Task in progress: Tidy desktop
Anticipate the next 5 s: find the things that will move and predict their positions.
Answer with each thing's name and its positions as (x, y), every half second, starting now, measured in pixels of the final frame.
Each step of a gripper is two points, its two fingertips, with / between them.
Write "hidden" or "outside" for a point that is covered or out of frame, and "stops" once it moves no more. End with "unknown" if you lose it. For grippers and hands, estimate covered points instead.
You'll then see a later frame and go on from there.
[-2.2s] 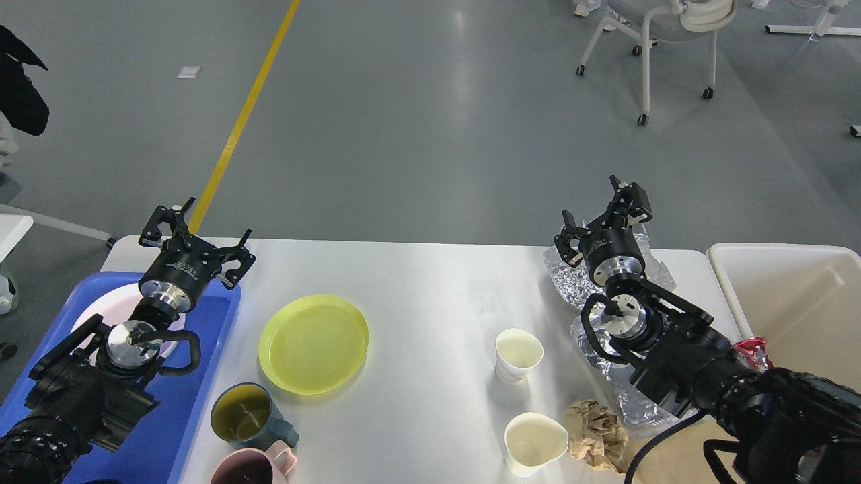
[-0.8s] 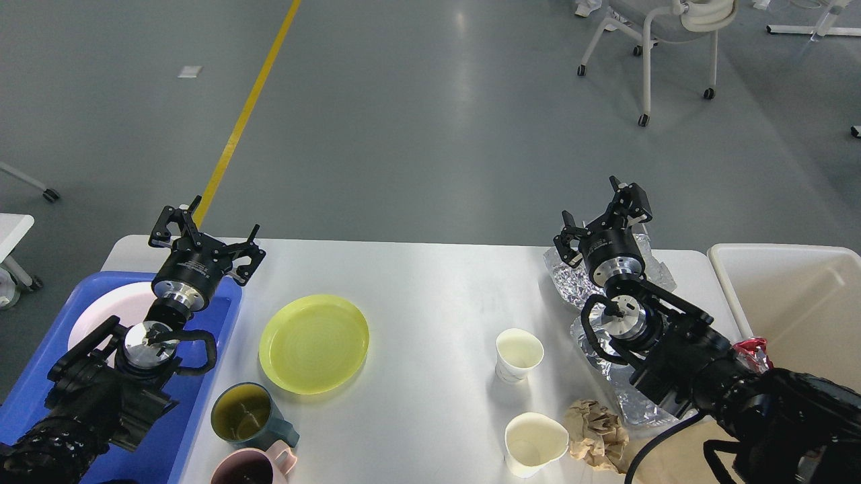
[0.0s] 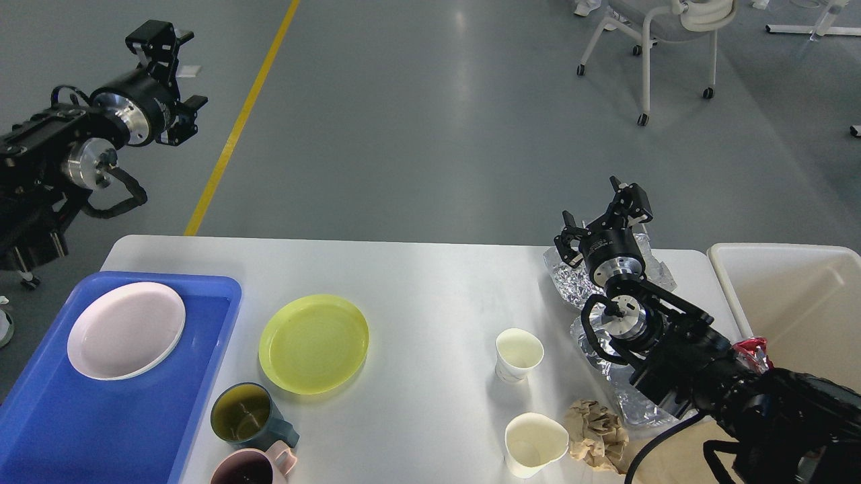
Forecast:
robot's left gripper: (188, 33)/(199, 94) outside (307, 156)/(251, 170) (200, 179)/(127, 183) (181, 272)/(99, 281) (174, 279)/(92, 287) (159, 346)/(75, 352) (151, 380)/(71, 387) (157, 414)/(85, 419) (176, 405)/(113, 411) (211, 417)/(156, 426)

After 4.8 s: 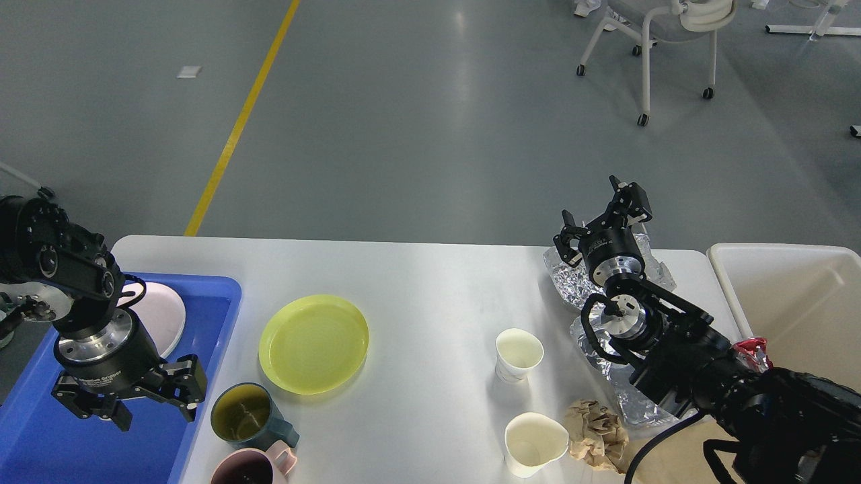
dark teal mug: (250, 417) (250, 417) (250, 417) (250, 417) (250, 417) (250, 417) (245, 422) (236, 421) (193, 414) (106, 372) (19, 344)
robot's left gripper: (194, 418)/(135, 426) (225, 417)/(173, 432) (224, 421)/(178, 436) (236, 422)/(194, 439) (242, 423)/(213, 439) (234, 436)/(224, 442) (219, 442)/(219, 442) (212, 438)/(212, 438) (163, 445)/(163, 445) (67, 399)/(67, 399) outside

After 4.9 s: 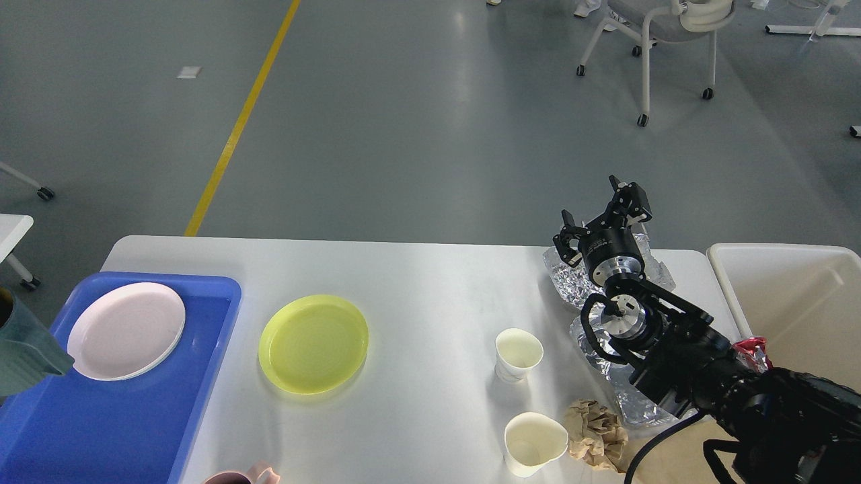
dark teal mug: (19, 344) hidden (0, 401) (9, 423) (6, 440) (9, 434) (19, 428) (30, 431) (33, 437) (27, 437) (16, 448)
robot's left gripper: outside outside outside outside outside outside outside outside (11, 470)/(4, 478) (19, 446)/outside (28, 425)/outside

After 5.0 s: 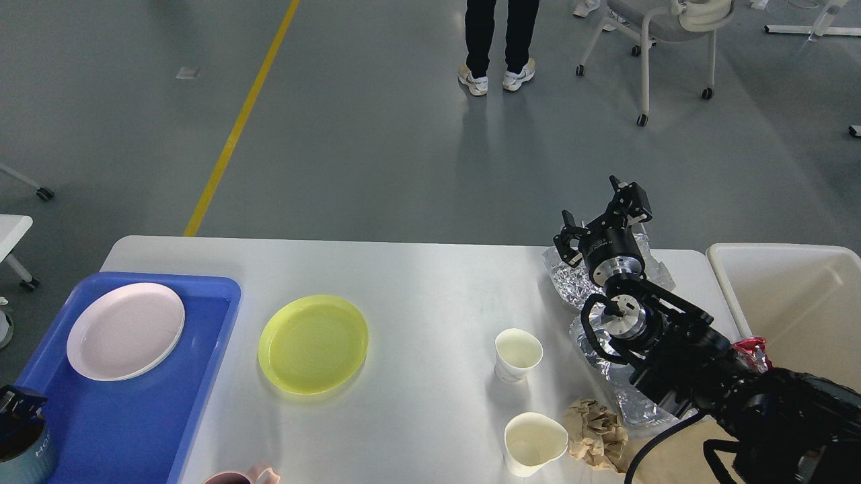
robot's left gripper: (28, 426)/outside (8, 385)/outside outside (33, 233)/outside (222, 176)/(146, 175) (273, 287)/(206, 281) (255, 386)/(193, 371) (241, 478)/(183, 462) outside outside outside

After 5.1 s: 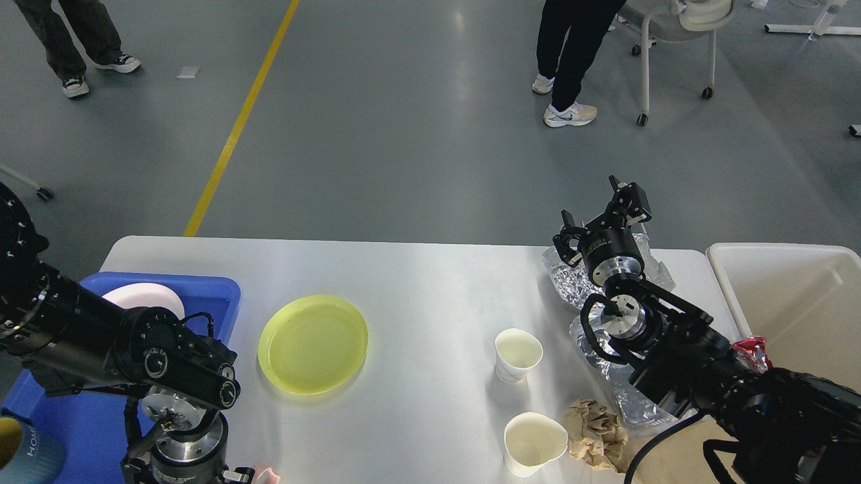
pink HOME mug: (238, 483) (238, 483) (235, 483) (219, 483) hidden (196, 458) (136, 356) (105, 358) (70, 396) (72, 427) (84, 434)
robot's left gripper: outside outside outside outside outside (160, 466)/(160, 466) (105, 369)/(105, 369) (76, 335)/(76, 335) (24, 415)/(24, 415) (24, 448)/(24, 448) (40, 463)/(40, 463)

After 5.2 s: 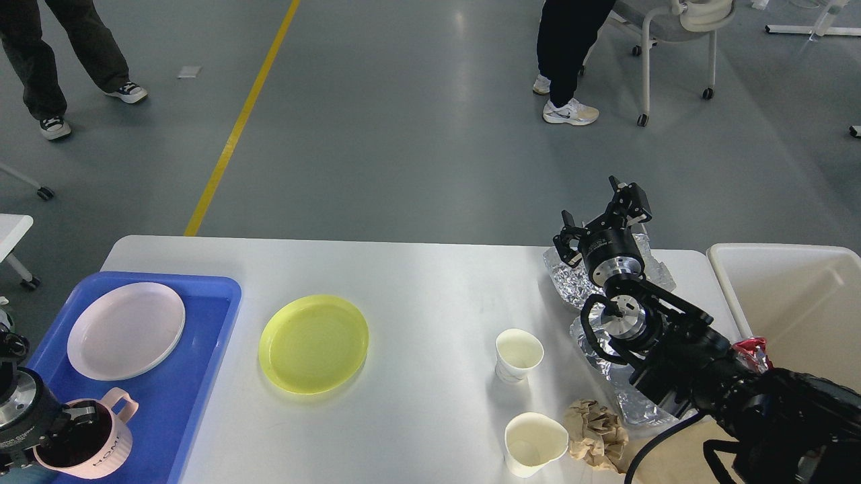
pink HOME mug: (86, 436) (102, 443) (109, 450) stops
robot's left gripper: (49, 460)/(49, 460) (76, 463)/(53, 473) (95, 453)/(17, 483) (60, 401)/outside (75, 236)/outside (190, 181)/(109, 188) (241, 266)/(178, 291) (266, 296)/(210, 329) (255, 291)/(198, 323) stops

